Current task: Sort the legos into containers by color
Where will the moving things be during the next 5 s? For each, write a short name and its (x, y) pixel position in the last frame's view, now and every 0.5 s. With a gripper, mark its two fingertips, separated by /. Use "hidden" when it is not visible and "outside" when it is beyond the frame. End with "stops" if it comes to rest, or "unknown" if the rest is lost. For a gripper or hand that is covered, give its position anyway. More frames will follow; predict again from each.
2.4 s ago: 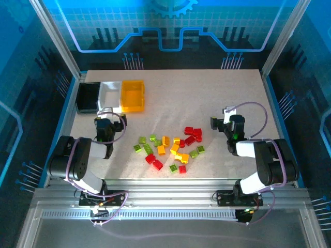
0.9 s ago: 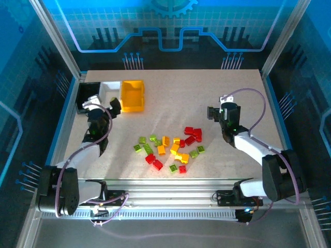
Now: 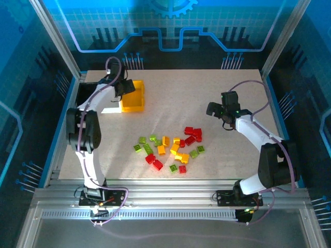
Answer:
black bin: (88, 98) (88, 98) (105, 102) (131, 106) (141, 108) stops
white bin: (110, 97) (110, 97) (128, 100) (154, 105) (164, 107) stops
yellow bin: (132, 96) (132, 96) (150, 98) (177, 104) (187, 106) stops
robot's left gripper: (114, 92)/(129, 88) (115, 98)/(124, 97) (136, 99)/(140, 99) (174, 105)/(177, 105) (172, 108)/(179, 108) (168, 103)/(186, 101) (152, 129)/(169, 127) (149, 131)/(166, 128) (148, 131)/(166, 128) (138, 138)/(156, 134) (130, 143)/(147, 137)
robot's right gripper: (212, 109)/(229, 114) (212, 109)/(230, 115) (215, 110)/(232, 116) (217, 109)/(234, 116) (217, 110)/(235, 116) (207, 122)/(224, 127) (197, 138)/(208, 139) (196, 139)/(205, 140) (198, 138)/(202, 138) (190, 115)/(194, 116) (183, 107)/(190, 108)

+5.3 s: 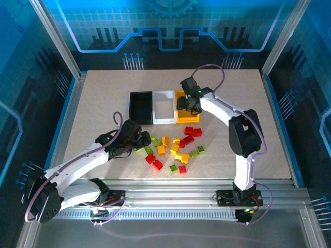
green lego brick: (138, 148) hidden hidden hidden hidden hidden hidden (169, 104) stops
robot's left gripper: (130, 144)/(146, 139) (133, 148)/(144, 145) (132, 150)/(141, 148) (135, 145)/(140, 144) (163, 112)/(169, 112) (162, 109)/(172, 108) (157, 121)/(175, 121) (158, 149)/(170, 150) (159, 147)/(170, 148) (150, 149)/(162, 150) (155, 145)/(169, 147)
robot's right gripper: (181, 106)/(192, 107) (188, 117)/(200, 118) (189, 117)/(201, 118) (191, 119)/(204, 120) (202, 125)/(215, 128) (206, 125)/(218, 129) (202, 127)/(216, 130) stops

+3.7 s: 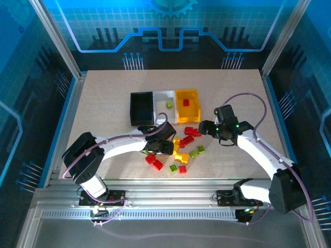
red lego brick: (182, 143) (183, 143) (184, 144) (185, 144) (187, 146) stops
yellow lego brick: (176, 141) (177, 140) (178, 139) (179, 138) (180, 137) stops
yellow lego brick: (174, 149) (176, 148) (177, 147) (178, 147) (181, 146) stops
robot's left gripper: (158, 149)/(169, 151) (159, 146)/(169, 147) (151, 147)/(164, 149) (159, 143)/(172, 144) (161, 142)/(169, 144) (155, 130)/(161, 130) (138, 110)/(144, 108) (136, 106)/(150, 101) (141, 122)/(159, 118) (128, 138)/(145, 133) (125, 140)/(143, 134)
robot's right gripper: (201, 129)/(215, 132) (202, 128)/(215, 132) (202, 128)/(215, 132) (202, 128)/(215, 131) (202, 128)/(215, 131) (202, 128)/(215, 131) (202, 128)/(215, 131) (202, 129)/(216, 132) (187, 141)/(199, 141) (164, 136)/(175, 133) (166, 137)/(175, 135)

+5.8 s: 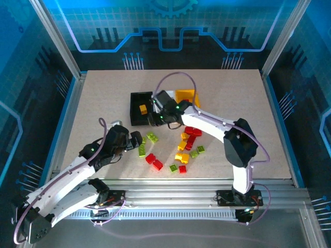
green lego brick: (154, 139) (154, 139) (154, 139) hidden hidden hidden hidden hidden hidden (167, 112) (167, 112)
robot's left gripper: (120, 142)/(137, 136) (117, 147)/(134, 140) (117, 148)/(134, 141) (138, 143)/(153, 142) (150, 142)/(162, 142) (155, 137)/(164, 138) (158, 129)/(163, 130) (162, 104)/(167, 103) (161, 105)/(174, 103) (160, 118)/(178, 116) (144, 136)/(161, 133)
robot's right gripper: (152, 121)/(158, 119) (135, 112)/(142, 110) (134, 113)/(147, 109) (166, 117)/(180, 116) (181, 120)/(195, 120) (185, 120)/(199, 120) (187, 119)/(201, 120) (190, 121)/(204, 122) (192, 129)/(206, 131) (194, 132)/(206, 133) (194, 131)/(204, 132)

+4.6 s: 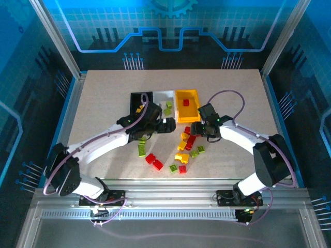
red lego brick: (197, 132) (197, 132) hidden hidden hidden (192, 110) hidden hidden hidden (192, 109) (192, 109)
red lego brick: (151, 159) (151, 159) (151, 159) (151, 159) (151, 159) (151, 159) hidden hidden hidden (183, 105) (183, 105)
robot's left gripper: (154, 125)/(172, 124) (143, 136)/(161, 133) (142, 135)/(159, 132) (137, 139)/(155, 136) (133, 143)/(151, 139) (141, 152)/(157, 150) (147, 160)/(157, 161) (148, 155)/(154, 155) (175, 114)/(181, 114) (183, 100)/(192, 99) (174, 106)/(191, 106)
robot's right gripper: (194, 130)/(206, 132) (197, 131)/(206, 132) (199, 133)/(207, 134) (190, 116)/(197, 117) (184, 107)/(193, 108) (184, 108)/(197, 109) (187, 111)/(200, 113) (188, 112)/(201, 114) (199, 124)/(212, 127) (202, 128)/(215, 131) (201, 127)/(215, 130)

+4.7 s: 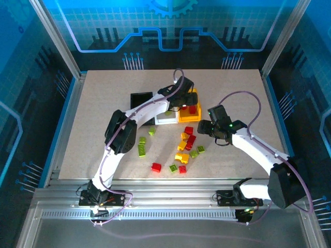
black bin: (142, 109) (142, 109) (142, 109) (142, 109) (142, 109) (142, 109) (142, 109) (144, 104) (146, 98) stops
white bin: (165, 107) (165, 107) (165, 107) (165, 107) (165, 107) (165, 107) (165, 107) (167, 104) (168, 100) stops
red lego brick: (156, 167) hidden hidden hidden hidden hidden hidden hidden hidden (194, 100) (193, 100)
yellow lego brick: hidden hidden (144, 109) (144, 109) (144, 109) (144, 109) (144, 109) (146, 105) (148, 101) stops
yellow lego brick: hidden hidden (140, 114) (140, 114) (140, 114) (140, 114) (140, 114) (141, 109) (142, 105) stops
robot's left gripper: (181, 100)/(193, 99) (164, 119)/(182, 120) (150, 163)/(165, 169) (150, 166)/(160, 170) (156, 160)/(163, 163) (180, 114)/(188, 115) (189, 100)/(196, 100) (187, 109)/(194, 109) (184, 113)/(198, 115) (184, 107)/(202, 107) (152, 117)/(171, 117)
robot's right gripper: (202, 127)/(215, 131) (201, 128)/(215, 131) (200, 128)/(213, 131) (200, 127)/(214, 131) (202, 126)/(215, 130) (204, 127)/(217, 131) (208, 126)/(221, 131) (210, 126)/(223, 131) (210, 127)/(223, 132) (208, 129)/(221, 134) (198, 108)/(209, 112)

